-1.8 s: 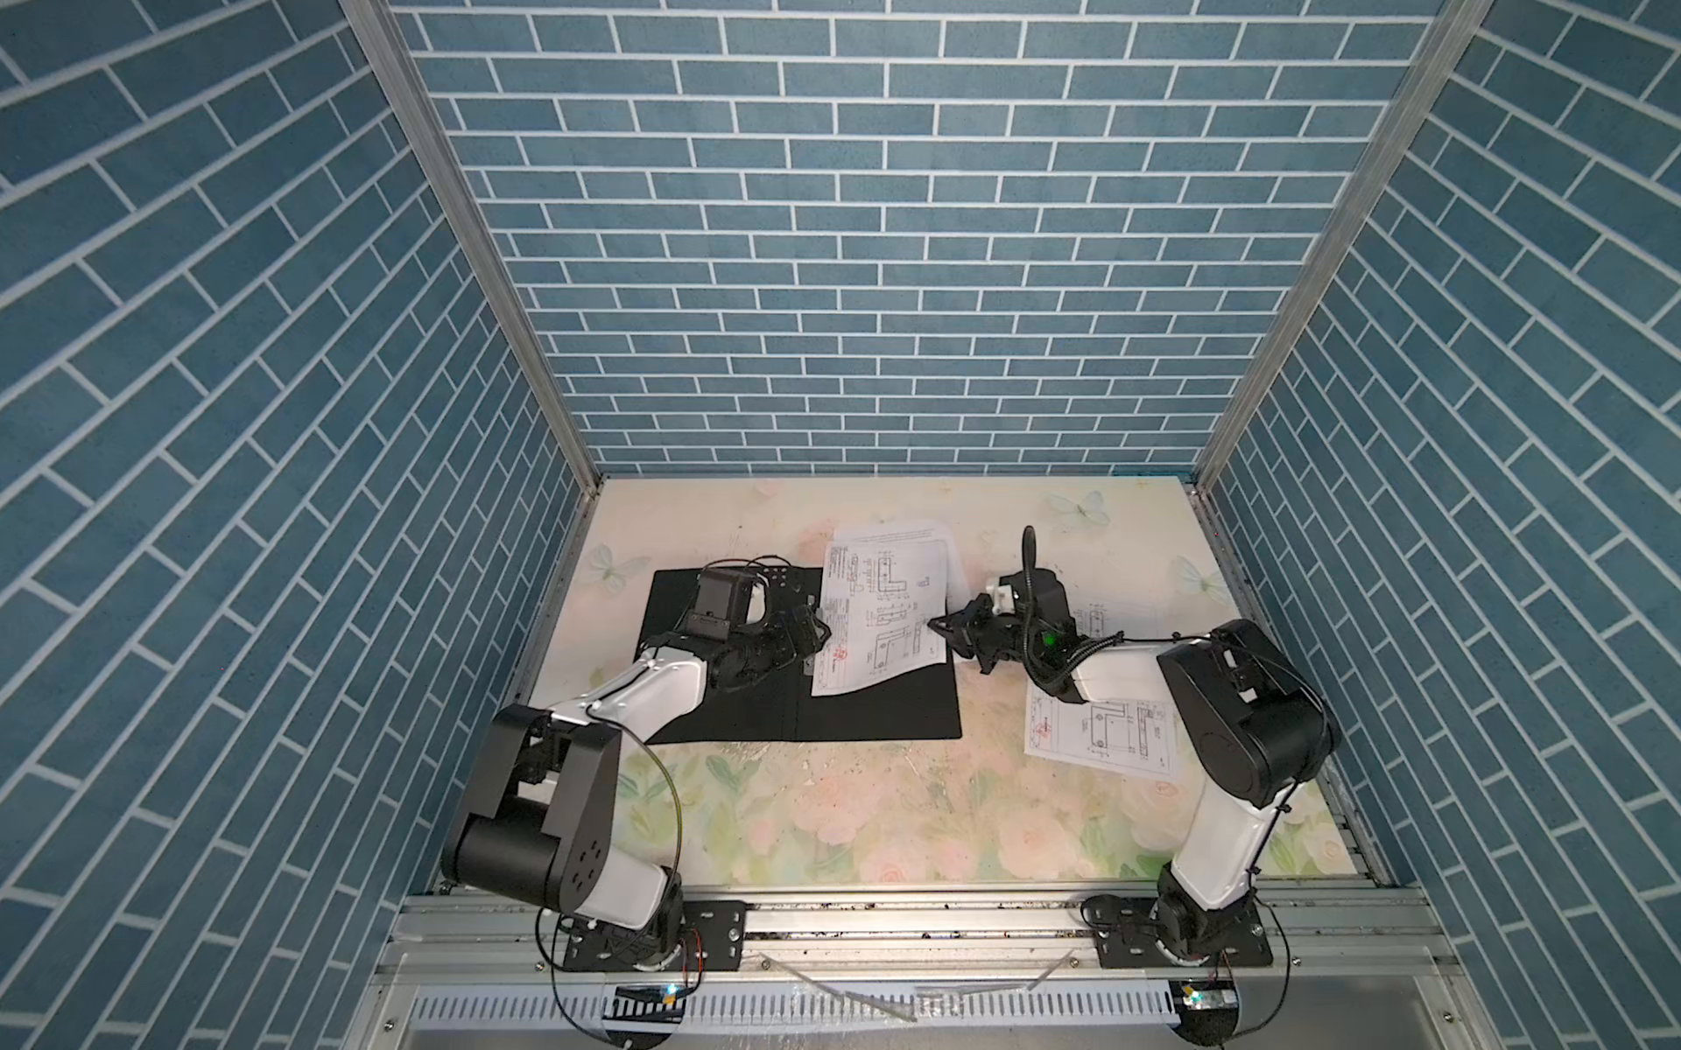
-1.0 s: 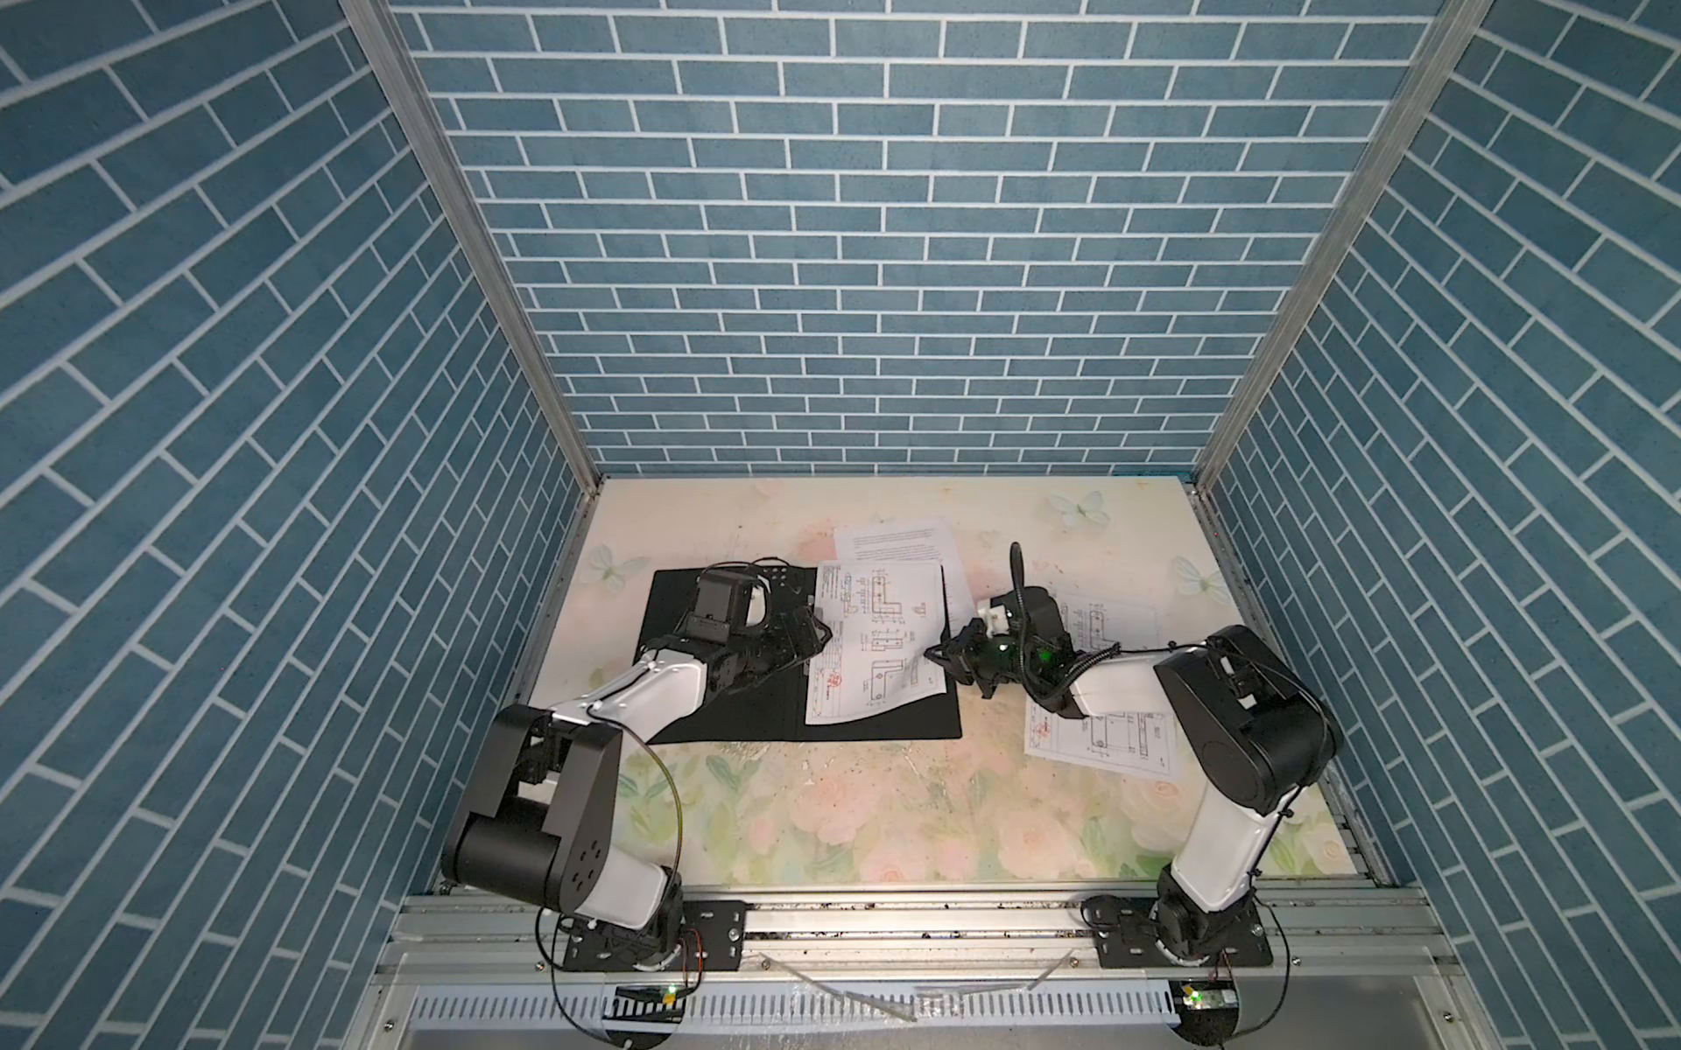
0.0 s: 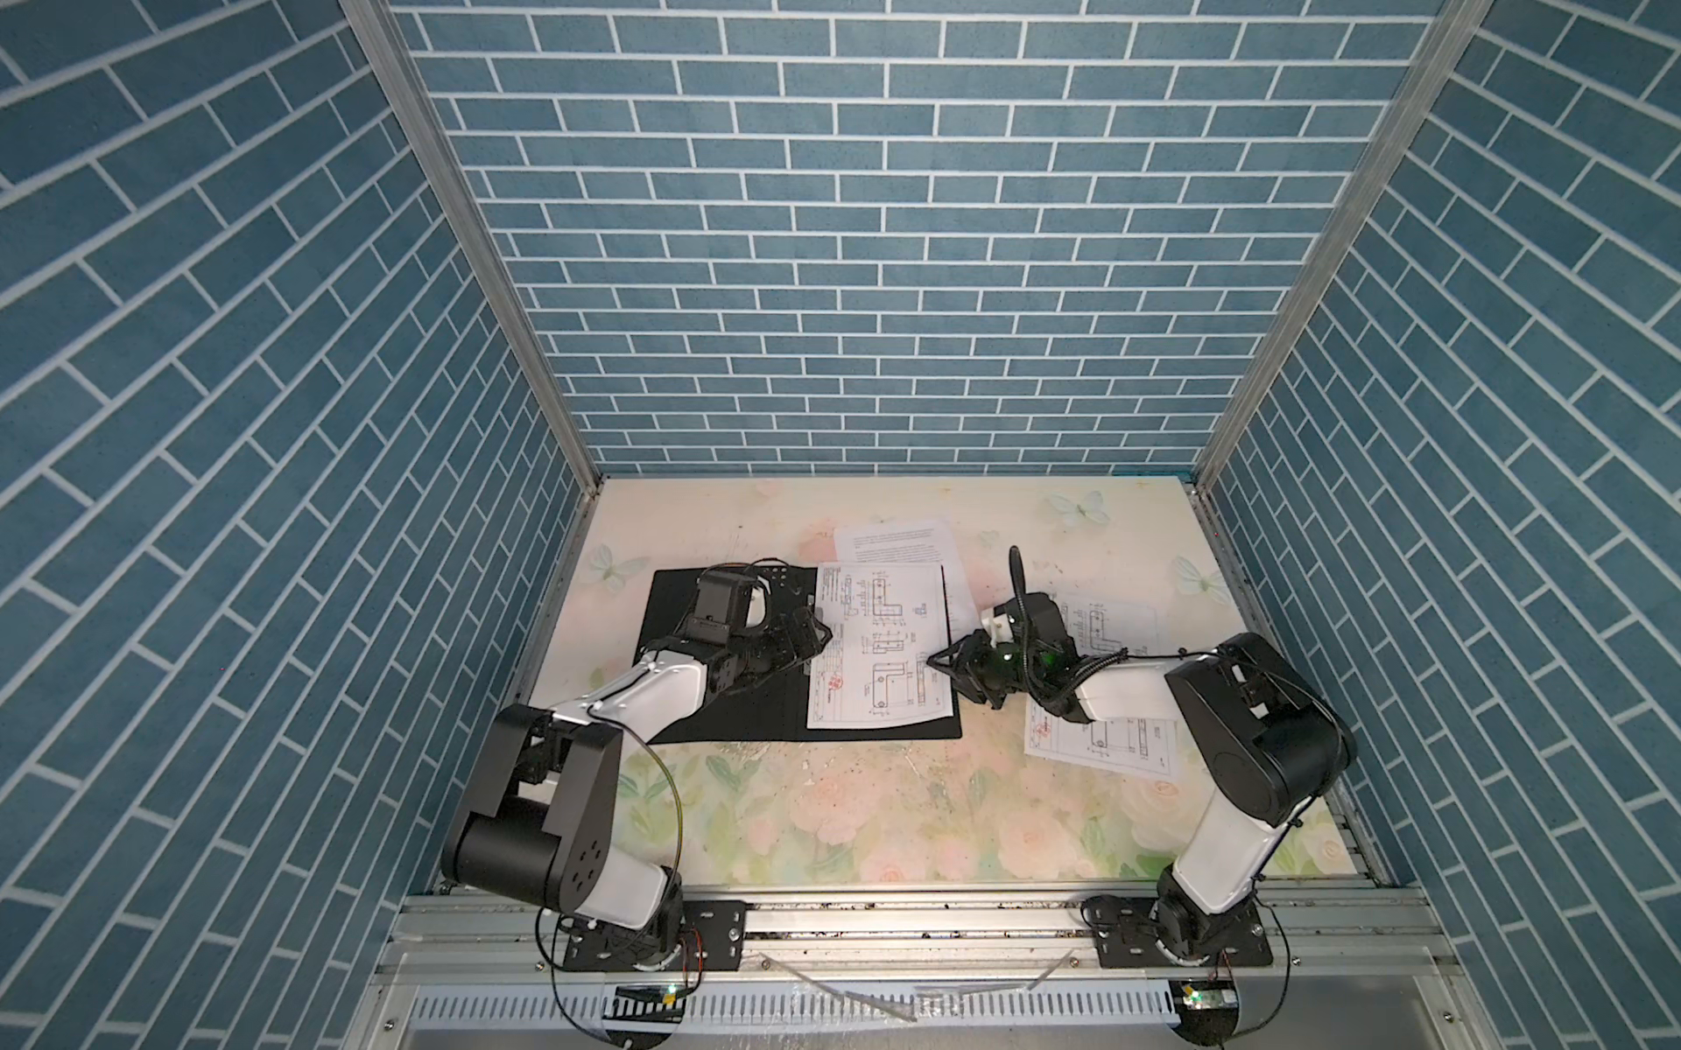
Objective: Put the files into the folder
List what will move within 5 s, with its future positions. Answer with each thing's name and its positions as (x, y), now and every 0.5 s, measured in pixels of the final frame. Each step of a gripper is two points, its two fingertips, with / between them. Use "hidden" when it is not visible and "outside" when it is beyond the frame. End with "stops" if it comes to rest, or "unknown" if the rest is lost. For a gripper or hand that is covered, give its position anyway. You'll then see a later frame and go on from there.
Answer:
robot's left gripper: (783, 660)/(830, 634) (780, 660)/(828, 636) (853, 637)/(910, 632) (981, 655)/(1040, 667) (1009, 689)/(1068, 707) (1020, 690)/(1080, 707) stops
robot's right gripper: (928, 661)/(937, 674) (946, 663)/(967, 681) (1026, 652)/(1066, 676) (1137, 671)/(1184, 710) (1144, 688)/(1181, 730) (1129, 679)/(1155, 714) (1123, 685)/(1147, 720) (1142, 691)/(1175, 729) (1146, 684)/(1178, 717) (1126, 676)/(1154, 705) (1103, 679)/(1124, 711)

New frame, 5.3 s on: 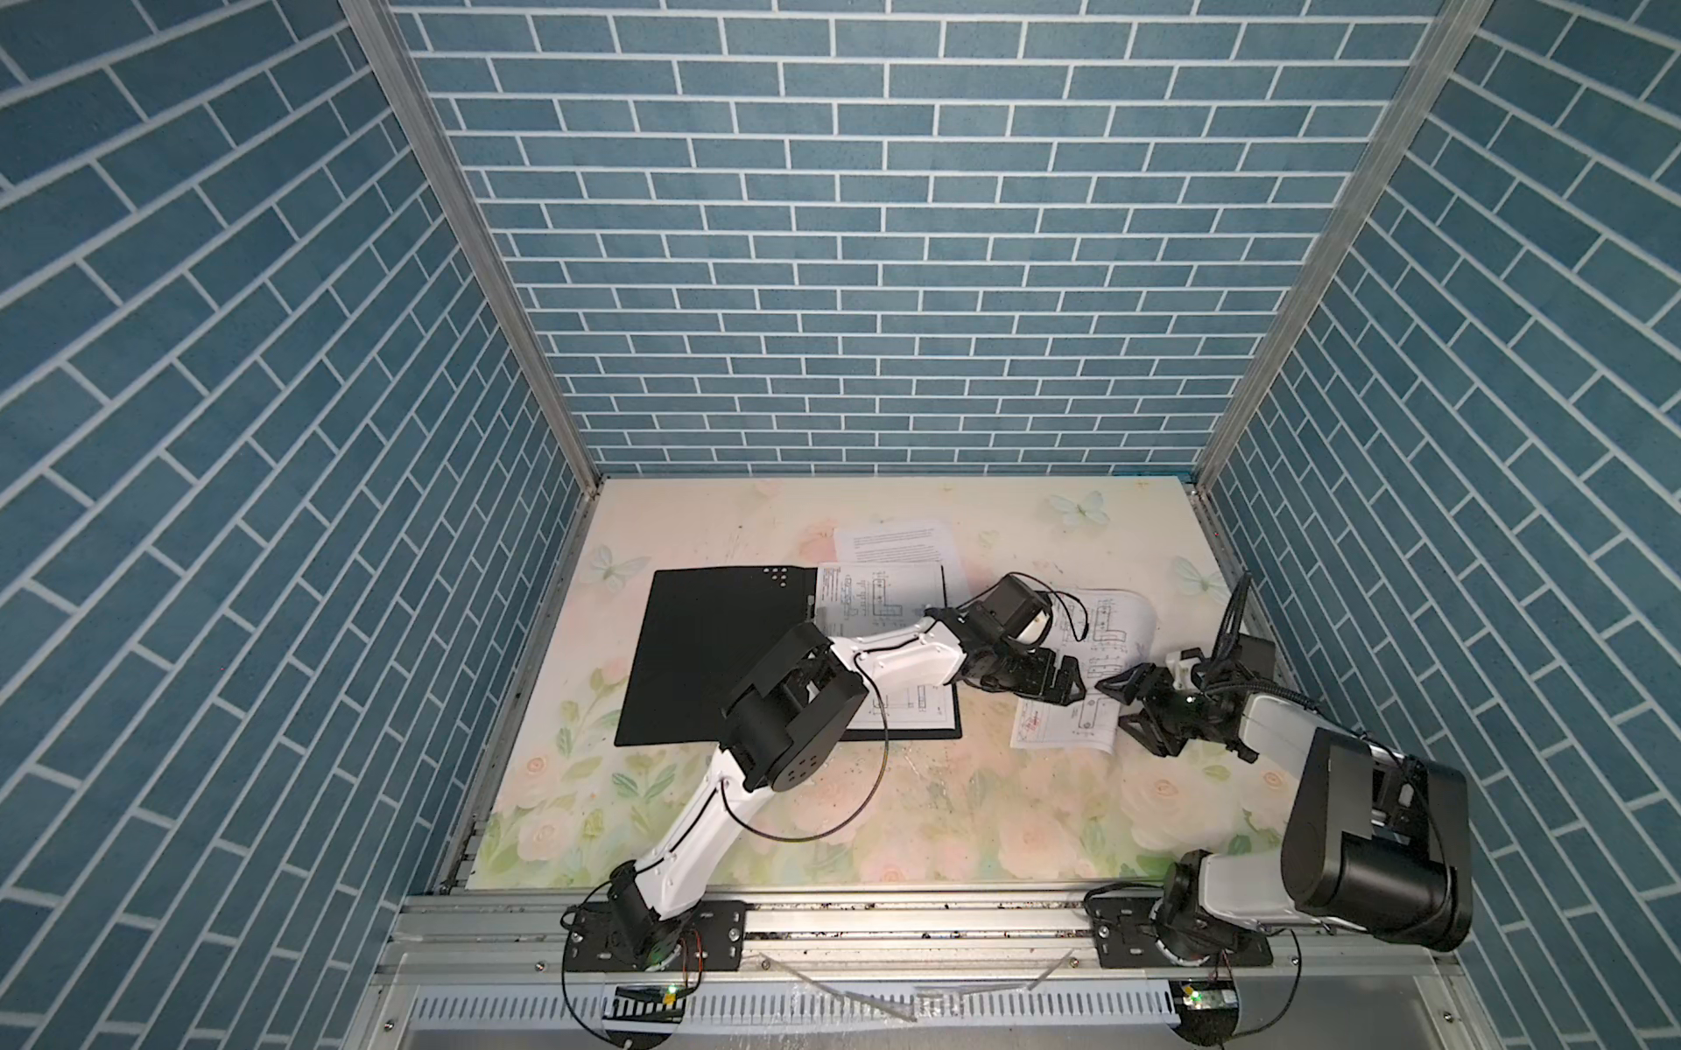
robot's left gripper: (1028, 686)/(1082, 694) (1012, 688)/(1067, 696) (989, 722)/(1045, 720) (1024, 755)/(1074, 734) (1046, 776)/(1084, 745) (1057, 757)/(1087, 727) (1060, 743)/(1081, 721) (1062, 731)/(1073, 718) (1063, 716)/(1068, 710) (1051, 689)/(1054, 686) (1055, 678)/(1057, 676)
robot's right gripper: (1097, 686)/(1116, 719) (1101, 688)/(1112, 711) (1101, 687)/(1111, 710) (1101, 689)/(1112, 712) (1103, 690)/(1114, 713) (1104, 691)/(1114, 714) (1105, 690)/(1116, 714) (1104, 696)/(1115, 720) (1105, 696)/(1120, 727) (1126, 690)/(1146, 736) (1132, 699)/(1149, 744)

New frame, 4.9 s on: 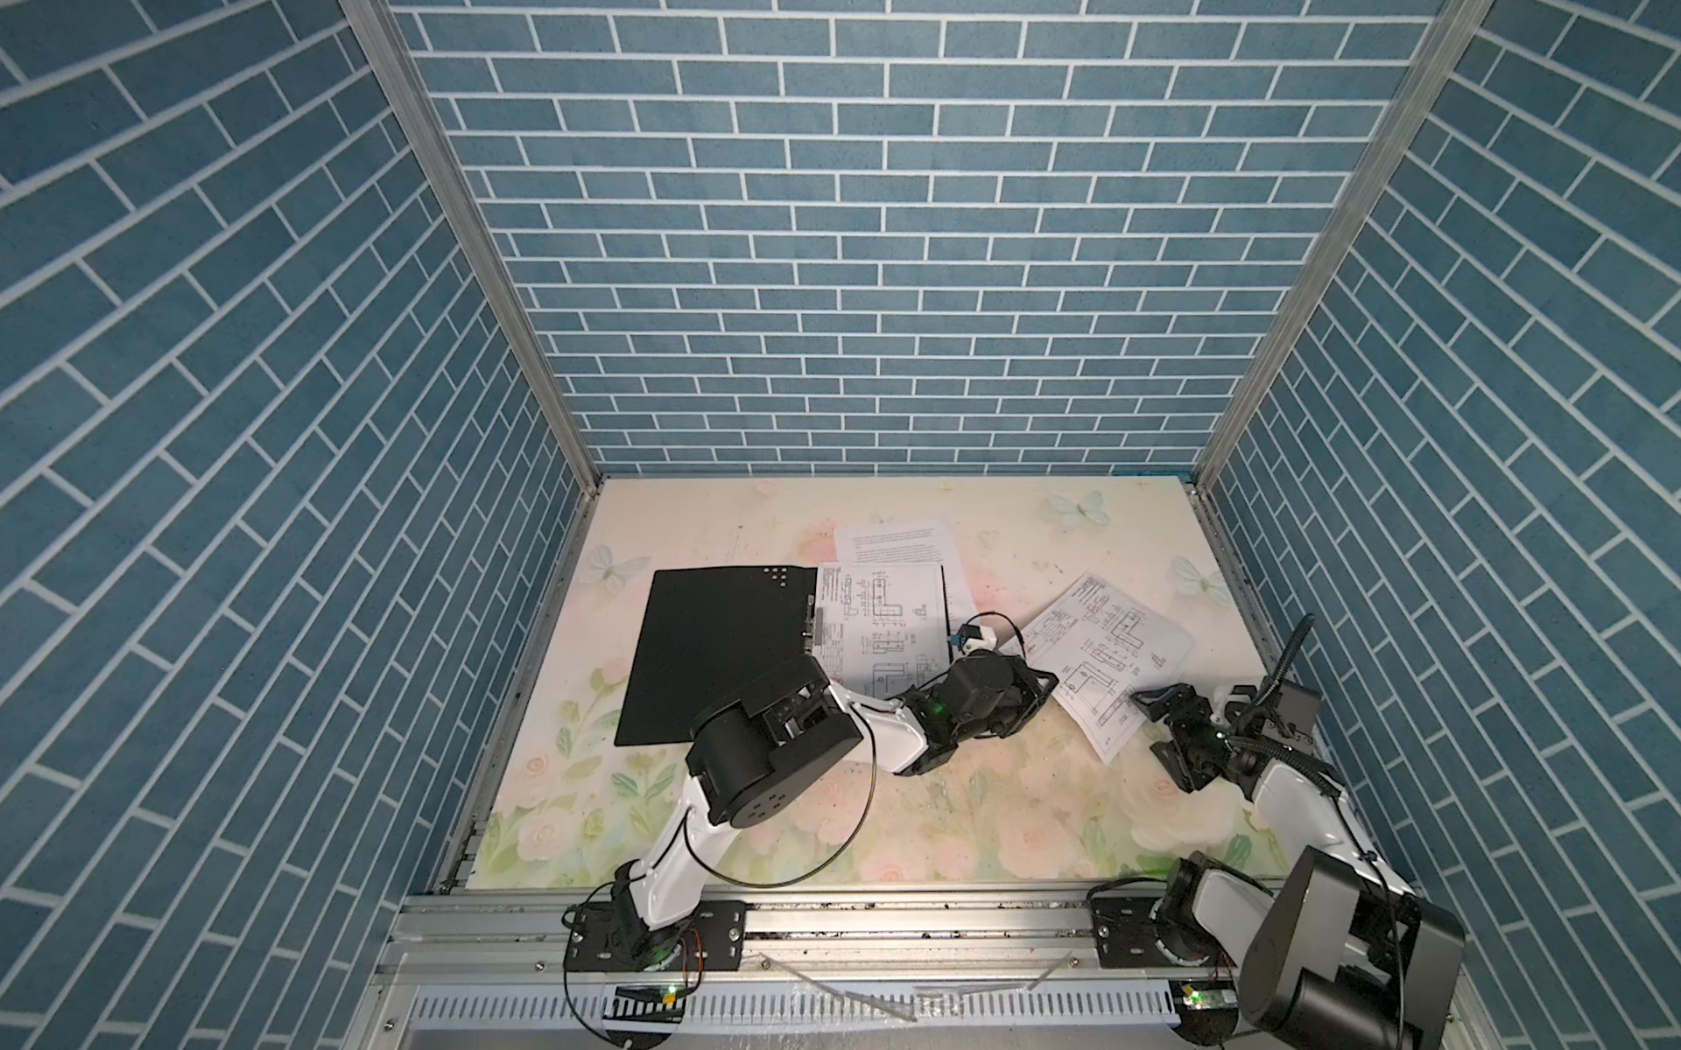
sheet with technical drawings: (1101, 664) (1102, 662) (1102, 660) (1103, 658) (1106, 657) (1121, 645) (1081, 602) (969, 583) (911, 622) (883, 636) (880, 637)
robot's left gripper: (1054, 679)/(1056, 677) (1059, 672)/(1060, 670) (1060, 673)/(1062, 672) (1061, 676)/(1062, 674) (1057, 680)/(1059, 677) (1028, 698)/(1066, 664) (962, 645)/(1018, 630) (805, 644)/(863, 624) (765, 661)/(821, 637) (763, 674)/(817, 651) (769, 675)/(821, 652)
robot's right gripper: (1134, 697)/(1152, 744) (1138, 684)/(1147, 722) (1143, 679)/(1146, 706) (1147, 672)/(1147, 687) (1147, 682)/(1147, 684) (1164, 658)/(1164, 658) (1097, 561)/(1097, 561) (951, 505)/(951, 505) (961, 615)/(961, 615) (931, 628)/(931, 628) (927, 632)/(927, 632)

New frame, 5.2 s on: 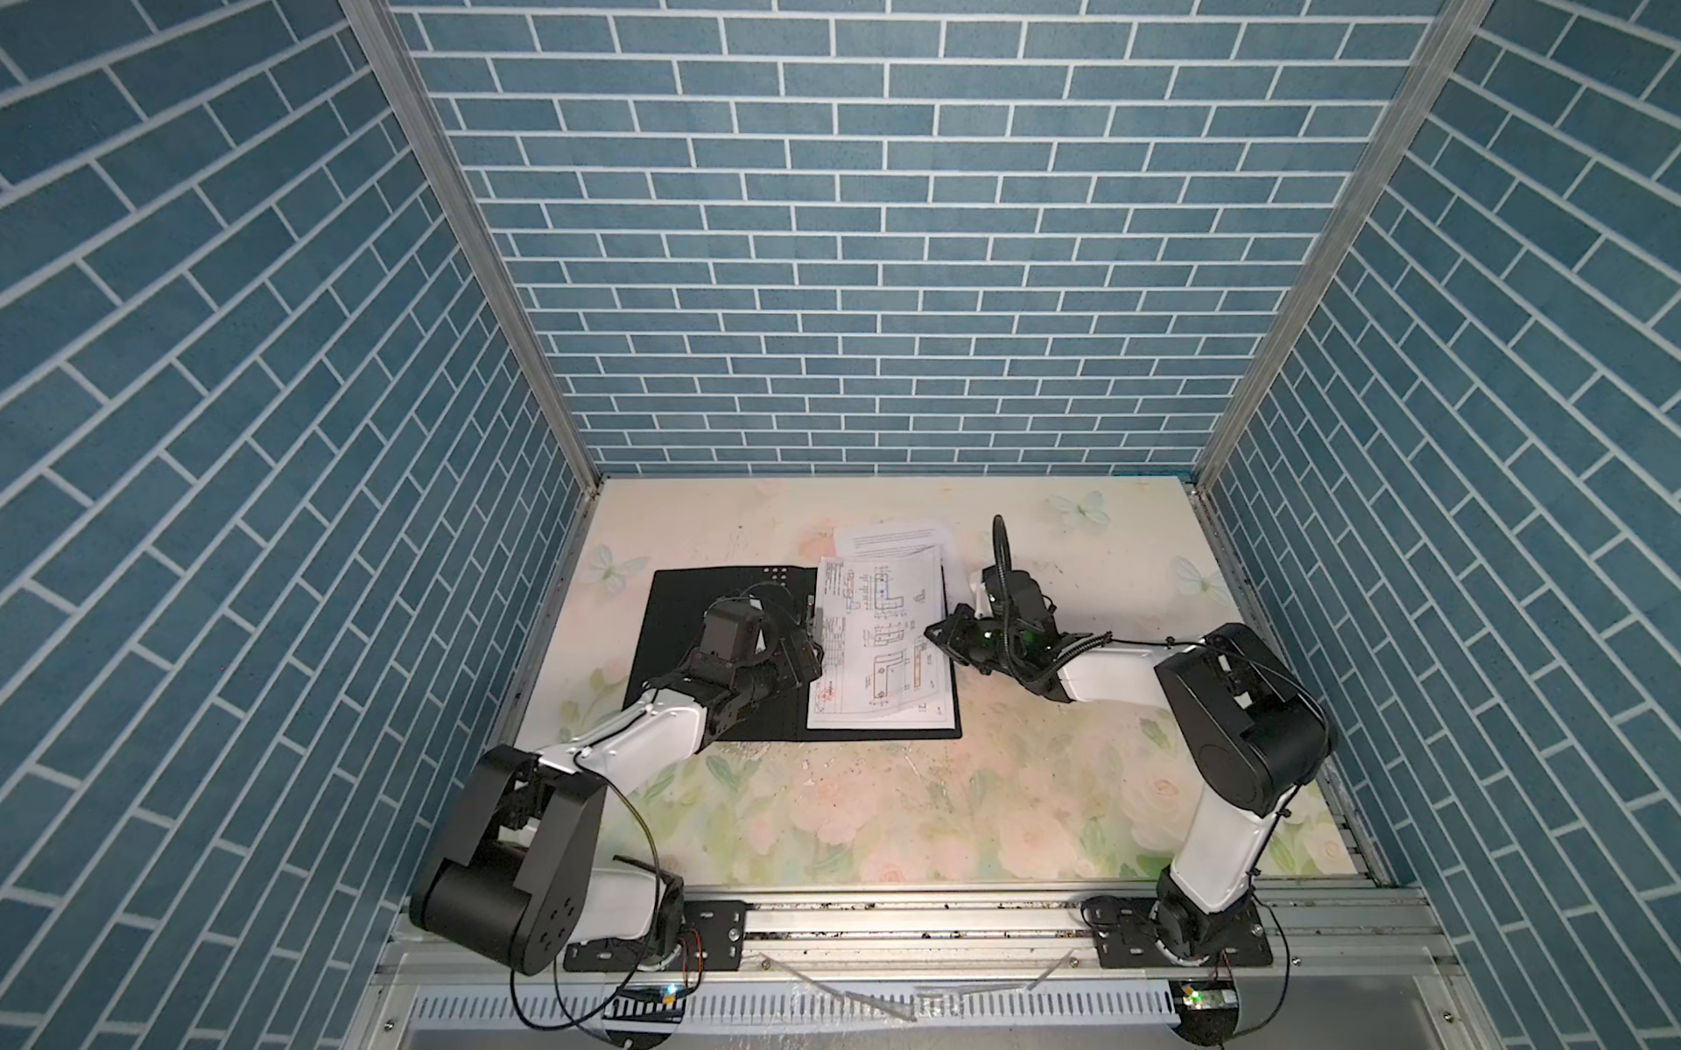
robot's left gripper: (770, 675)/(821, 651) (771, 676)/(822, 653) (771, 677)/(822, 653) (771, 677)/(822, 653) (767, 678)/(817, 653) (765, 672)/(818, 648) (792, 582)/(848, 571) (823, 563)/(875, 560) (834, 549)/(884, 549) (838, 547)/(888, 547) (867, 553)/(914, 551)
robot's right gripper: (926, 632)/(926, 632) (928, 639)/(928, 639) (927, 642)/(927, 642) (925, 638)/(937, 647) (940, 636)/(970, 651) (961, 615)/(991, 624) (976, 615)/(1008, 624) (978, 606)/(1012, 616) (982, 611)/(1016, 622) (983, 619)/(1017, 631) (988, 622)/(1020, 636)

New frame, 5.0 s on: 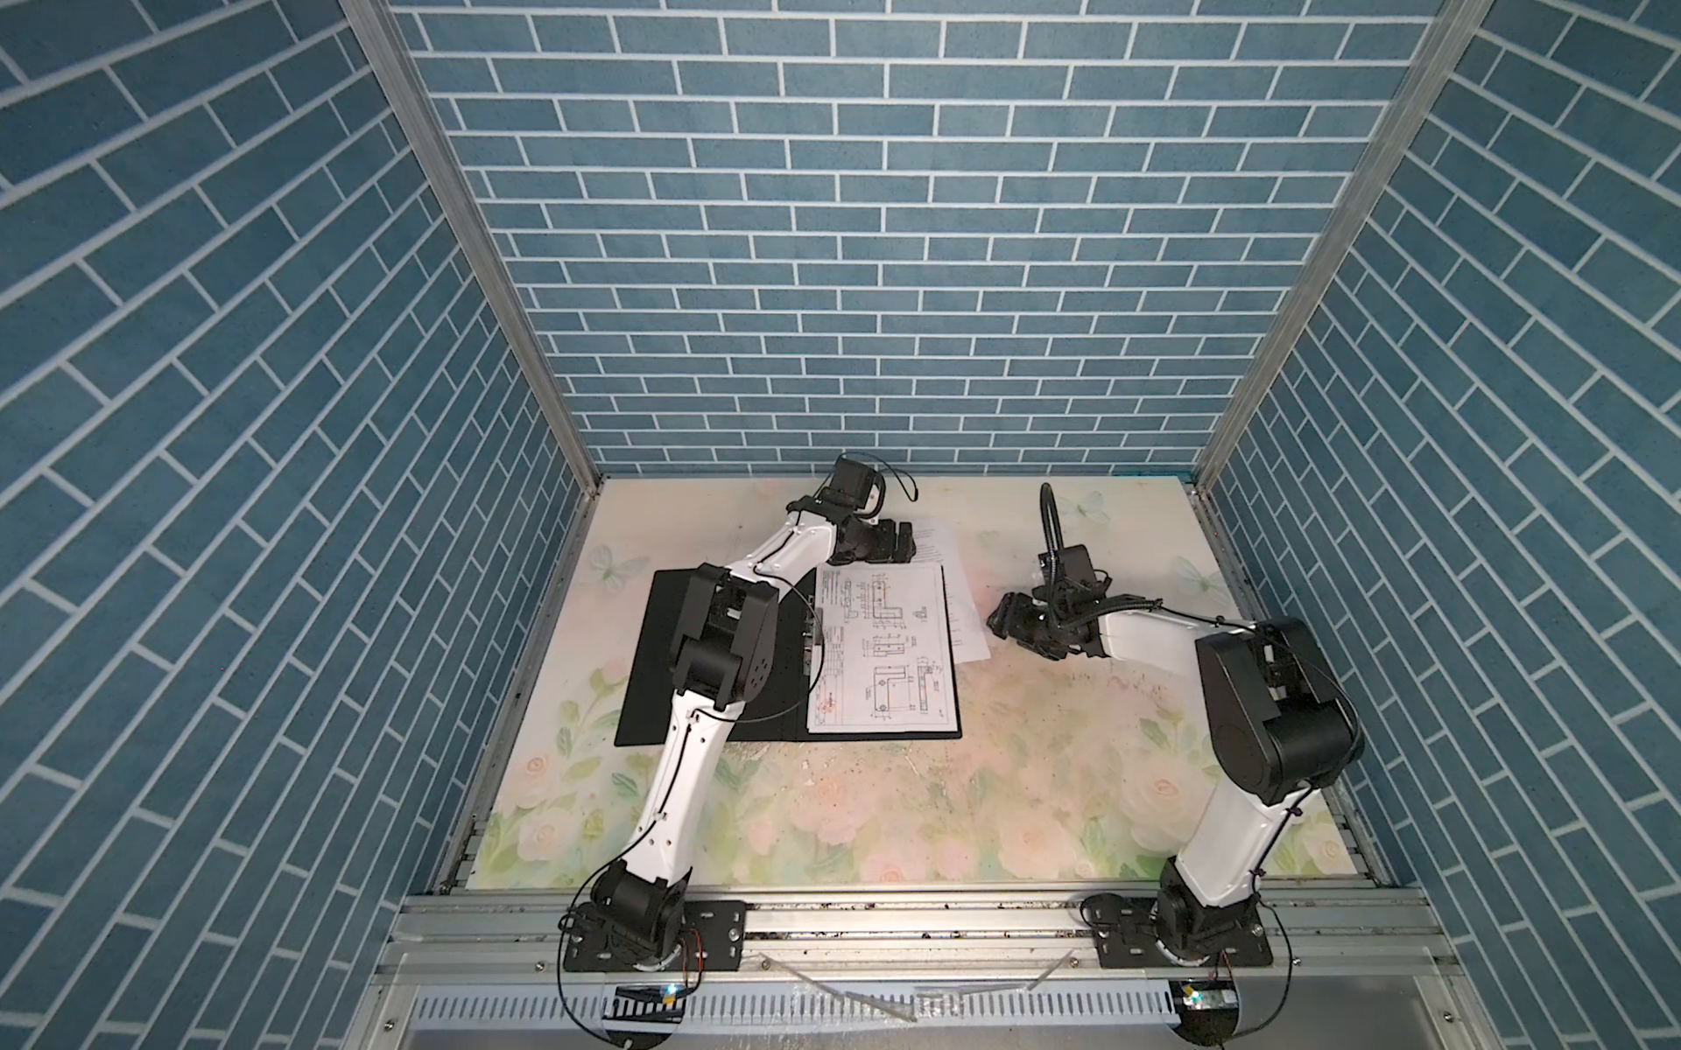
sheet with printed text: (909, 591) (909, 591) (909, 591) (909, 591) (922, 609) (948, 638) stops
robot's left gripper: (867, 553)/(914, 551) (843, 560)/(894, 559) (828, 550)/(879, 546) (837, 549)/(887, 546) (861, 552)/(909, 545) (900, 563)/(946, 555) stops
robot's right gripper: (988, 622)/(1020, 636) (986, 621)/(1017, 635) (983, 617)/(1014, 632) (981, 615)/(1011, 630) (979, 613)/(1007, 629) (983, 611)/(1009, 629) (984, 606)/(1007, 627) (983, 605)/(1000, 621) (990, 613)/(1001, 621) (1008, 613)/(1015, 619) (1043, 625)/(1051, 632)

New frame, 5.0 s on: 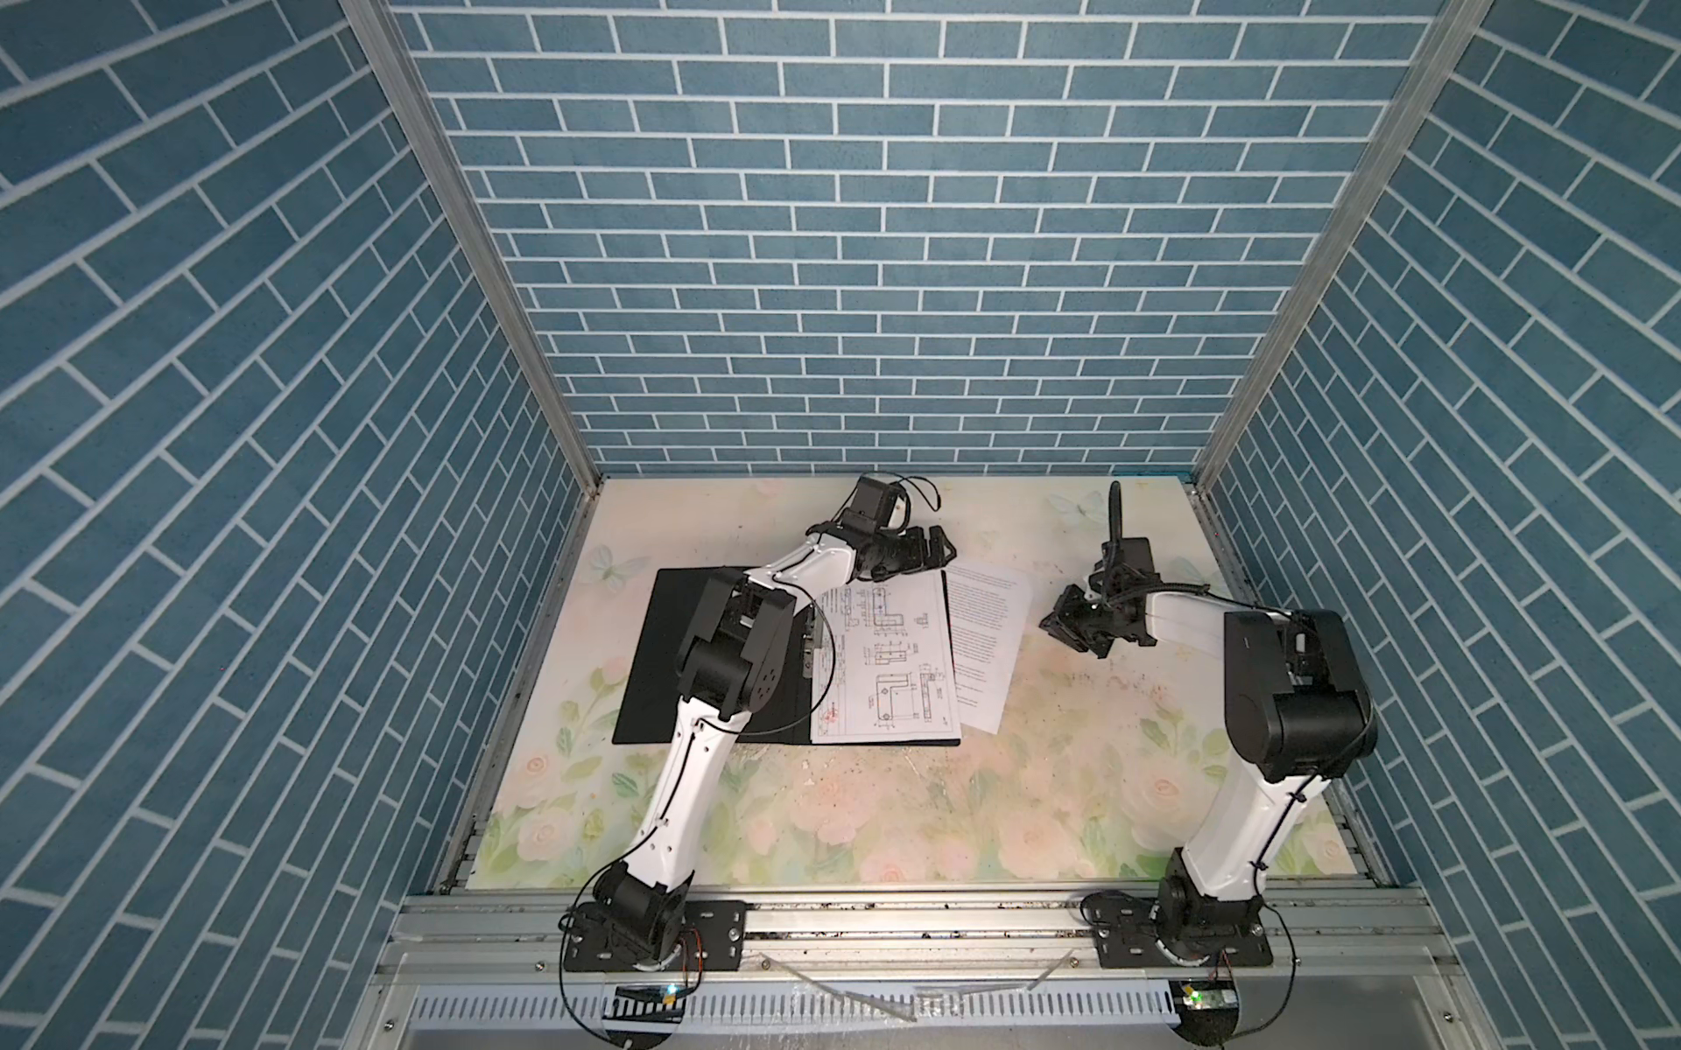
robot's left gripper: (910, 565)/(954, 554) (903, 574)/(949, 562) (904, 570)/(951, 558) (913, 572)/(959, 560) (924, 575)/(970, 564) (920, 577)/(966, 566) (924, 549)/(973, 541) (876, 585)/(930, 579) (803, 613)/(858, 601) (787, 639)/(841, 624) (780, 651)/(834, 636)
robot's right gripper: (1043, 625)/(1051, 631) (1069, 633)/(1078, 642) (1027, 623)/(1050, 643) (1008, 611)/(1029, 632) (1012, 602)/(1030, 624) (1016, 605)/(1036, 625) (1020, 624)/(1043, 644) (979, 625)/(1003, 641) (934, 631)/(958, 645) (923, 634)/(948, 648) (910, 634)/(934, 647)

